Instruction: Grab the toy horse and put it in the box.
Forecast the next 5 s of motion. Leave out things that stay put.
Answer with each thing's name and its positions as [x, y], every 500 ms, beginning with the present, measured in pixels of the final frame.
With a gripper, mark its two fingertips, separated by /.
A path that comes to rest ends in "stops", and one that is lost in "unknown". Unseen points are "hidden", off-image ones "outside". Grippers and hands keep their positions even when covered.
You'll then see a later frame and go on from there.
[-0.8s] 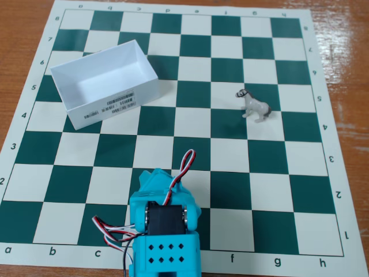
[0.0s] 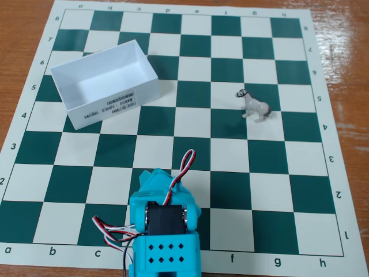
gripper: outside outside outside [171, 262]/[190, 238] [196, 205]/[219, 191] [209, 183]/[232, 174] [212, 178]/[234, 172] [215, 175]/[236, 171] [216, 177]/[218, 177] [194, 170]/[195, 169] [137, 134]/[138, 132]

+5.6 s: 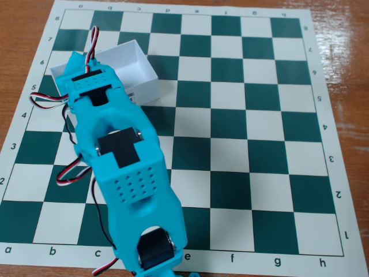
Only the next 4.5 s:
gripper: [100, 120]/[100, 118] [122, 114]/[122, 88] [149, 141]/[153, 111] [170, 222]/[178, 191] outside/[179, 250] outside stops

